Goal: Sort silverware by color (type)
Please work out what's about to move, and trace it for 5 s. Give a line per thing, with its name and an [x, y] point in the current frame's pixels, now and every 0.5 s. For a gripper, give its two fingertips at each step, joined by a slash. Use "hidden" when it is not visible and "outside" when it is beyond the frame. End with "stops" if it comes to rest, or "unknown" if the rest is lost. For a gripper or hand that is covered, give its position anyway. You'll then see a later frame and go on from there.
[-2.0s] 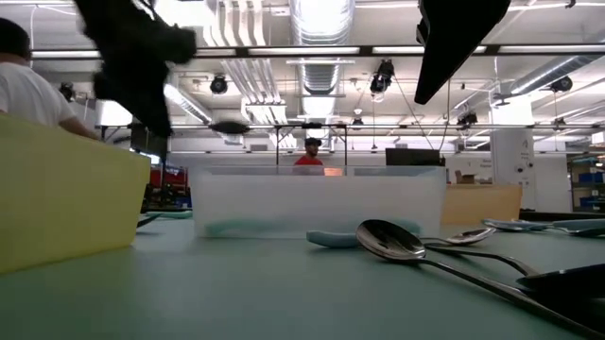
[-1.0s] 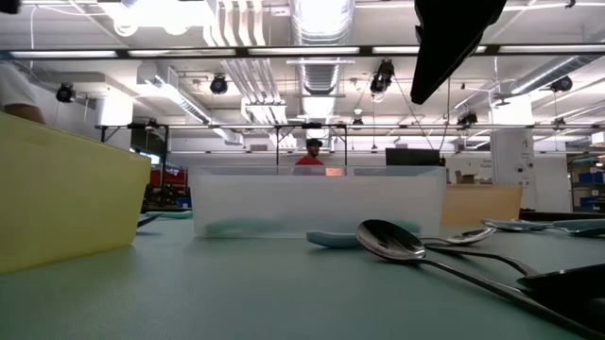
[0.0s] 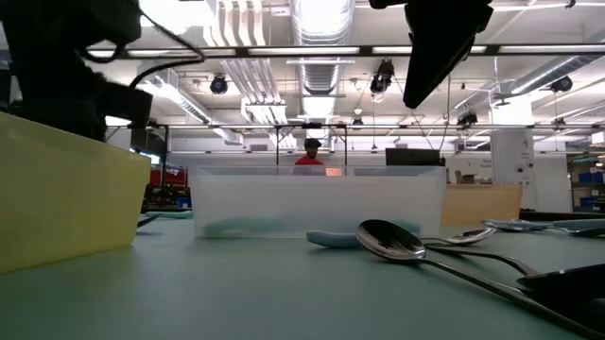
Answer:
black plastic spoon: [138, 224] hidden hidden [24, 76] [13, 59] [4, 14] hidden hidden hidden hidden hidden
blue-handled fork: [560, 226] [560, 226] [560, 226] [560, 226] [560, 226] [560, 226] [560, 225] [561, 220] [521, 169] [475, 138] [462, 145]
robot's left gripper: [88, 208]/[87, 211] [65, 237]/[64, 239] [116, 195]/[116, 195] [71, 81]/[71, 81] outside outside outside outside outside outside outside
robot's right gripper: [410, 106]/[411, 109] [409, 105]/[411, 108] [409, 105]/[411, 108] [438, 93]/[440, 101] [542, 116]/[543, 120] outside outside outside [570, 190]/[571, 190] [459, 131]/[461, 131] [461, 153]/[463, 152]

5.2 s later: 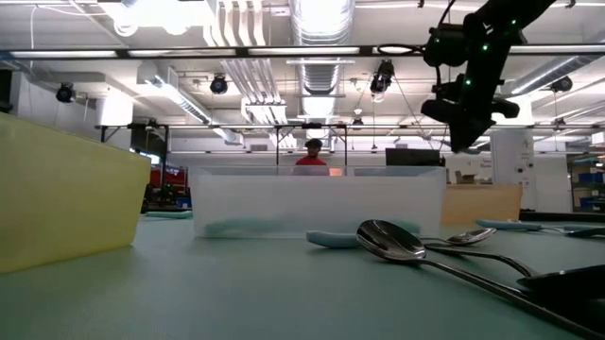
blue-handled spoon: [543, 228] [543, 228] [543, 228] [539, 227] [532, 226] [509, 182] [459, 136] hidden hidden hidden hidden
blue-handled fork: [571, 229] [571, 229] [571, 229] [569, 226] [566, 221] [554, 226] stops
robot's right gripper: [454, 151]/[459, 151] [451, 148]/[465, 155] [524, 194]/[533, 192] [522, 227]/[528, 221] [522, 237]/[523, 236] [502, 188]/[503, 188] [445, 131]/[446, 131] [442, 153]/[443, 152] [430, 163]/[436, 161] [510, 170]/[513, 170] [556, 213]/[558, 210]

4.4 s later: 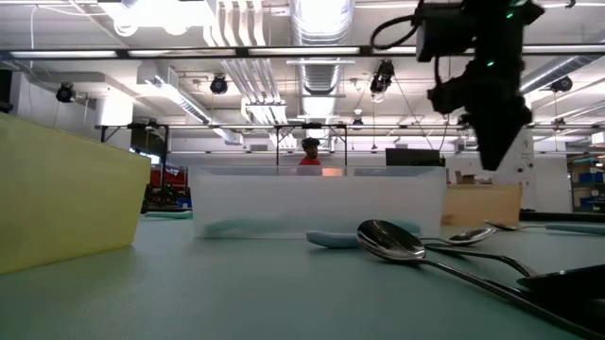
blue-handled fork: [551, 228] [551, 228] [551, 228] [548, 225] [508, 203] [431, 162] hidden hidden hidden hidden hidden
green-handled spoon: [161, 215] [161, 215] [161, 215] [161, 215] [161, 215] [161, 215] [161, 215] [161, 215] [161, 215] [161, 215] [201, 170]
robot's left gripper: outside outside outside outside outside outside [145, 23]/[151, 22] [120, 139]/[126, 146] [150, 190]/[158, 192] [148, 223]/[154, 226] [166, 206]/[168, 206]
robot's right gripper: [488, 169]/[493, 170] [553, 205]/[555, 201] [546, 228]/[548, 223] [545, 247]/[546, 246] [467, 180]/[467, 180] [421, 158]/[421, 158] [420, 184]/[423, 183] [388, 174]/[397, 174] [379, 170]/[386, 170] stops

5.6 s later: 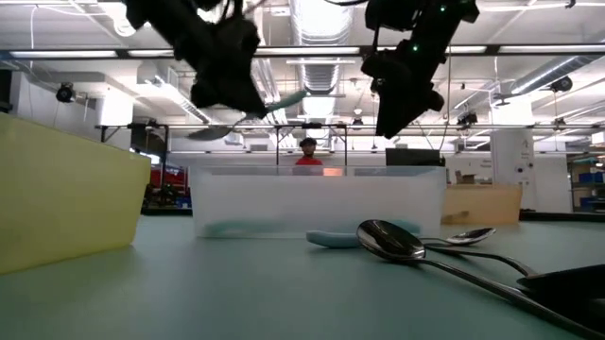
robot's left gripper: [262, 116]/[263, 114] [289, 117]/[294, 113] [299, 154]/[307, 152] [306, 199]/[313, 201] [302, 196]/[310, 196] [259, 157]/[265, 159] [229, 100]/[235, 98] [208, 78]/[213, 76] [185, 77]/[190, 77] [173, 75]/[177, 74] [188, 112]/[193, 111]
robot's right gripper: [379, 135]/[386, 138] [400, 138]/[407, 140] [403, 138]/[409, 139] [409, 137]/[413, 138] [413, 133]/[417, 134] [363, 146]/[368, 147] [316, 181]/[323, 185] [307, 202]/[319, 206] [314, 217]/[323, 218] [329, 222]/[329, 222] [311, 167]/[311, 167]

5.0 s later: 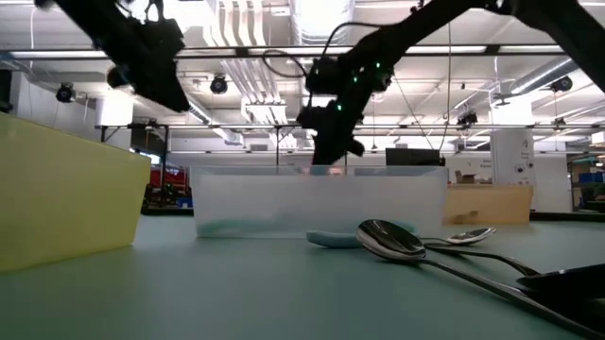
black plastic spoon: hidden [262, 93] [253, 86] [244, 79] [239, 80] [199, 66] [85, 21] [54, 91] hidden hidden hidden
robot's left gripper: [183, 110]/[188, 108] [218, 94]/[222, 88] [232, 86]/[237, 82] [253, 82]/[259, 78] [251, 84]/[251, 84] [233, 85]/[233, 85] [53, 46]/[53, 46] outside outside outside outside
robot's right gripper: [314, 172]/[314, 172] [265, 94]/[265, 95] [238, 67]/[238, 67] [235, 58]/[235, 58] [236, 60]/[236, 61] [311, 94]/[310, 99] [333, 156]/[332, 158] [333, 194]/[332, 195] [345, 206]/[342, 210] [337, 212]/[333, 215] [330, 223]/[328, 225]

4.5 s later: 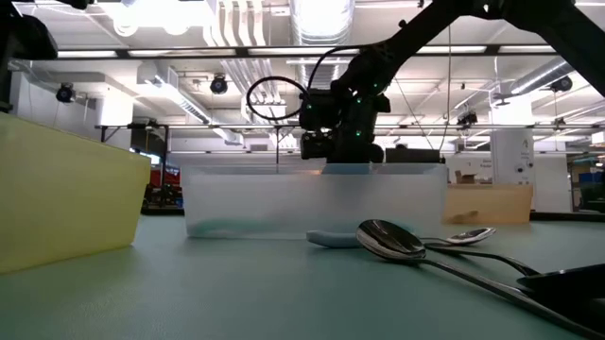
robot's left gripper: outside outside [5, 90]/outside [90, 86]/[87, 84] [123, 76]/[122, 74] [140, 65]/[140, 64] [145, 68]/[146, 67] [158, 59]/[161, 57] [162, 58]/[164, 56] [162, 58]/[164, 56] [157, 63]/[158, 62]
robot's right gripper: [335, 212]/[332, 215] [330, 226]/[328, 227] [330, 230]/[330, 230] [331, 168]/[331, 168] [389, 176]/[389, 176] [410, 168]/[411, 168] [430, 179]/[433, 180] [423, 155]/[428, 160] [518, 146]/[521, 157] outside outside

